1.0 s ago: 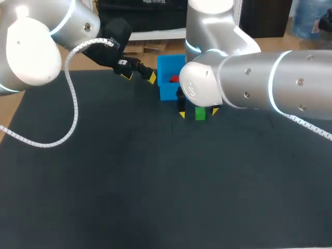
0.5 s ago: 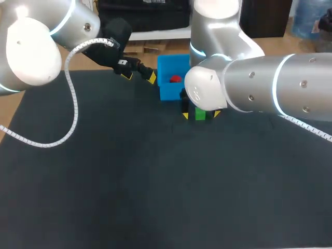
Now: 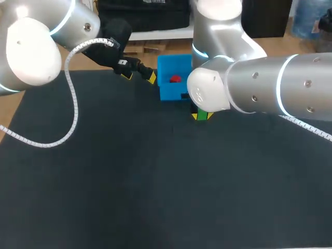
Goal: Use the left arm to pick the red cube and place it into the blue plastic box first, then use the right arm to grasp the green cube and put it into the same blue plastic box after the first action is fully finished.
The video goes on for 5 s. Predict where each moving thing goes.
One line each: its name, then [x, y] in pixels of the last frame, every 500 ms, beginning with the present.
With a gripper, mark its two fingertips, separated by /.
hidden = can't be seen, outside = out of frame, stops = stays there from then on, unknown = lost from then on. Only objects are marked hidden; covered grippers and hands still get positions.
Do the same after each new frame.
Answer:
green cube: [202, 113] [205, 110] [208, 104] [212, 97] [217, 88] [221, 78] [221, 70] [221, 63] [220, 56] [217, 52] [215, 51]
robot's right gripper: [197, 118]/[207, 118] [200, 117]/[209, 116] [203, 111]/[212, 110] [207, 102]/[217, 101] [212, 94]/[221, 93] [215, 84]/[225, 83] [214, 73]/[224, 72] [213, 66]/[223, 65] [214, 58]/[223, 57] [209, 56]/[219, 55] [208, 55]/[217, 54]

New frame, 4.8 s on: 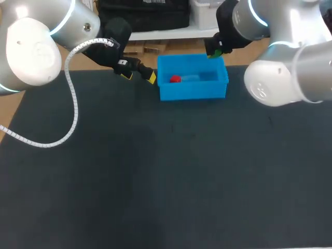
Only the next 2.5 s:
green cube: [216, 51] [214, 50] [212, 52] [210, 55] [208, 61] [205, 82]
robot's right gripper: [209, 56]/[218, 55] [207, 54]/[216, 53] [204, 53]/[213, 52] [202, 57]/[211, 56] [202, 63]/[210, 62] [197, 65]/[214, 63]

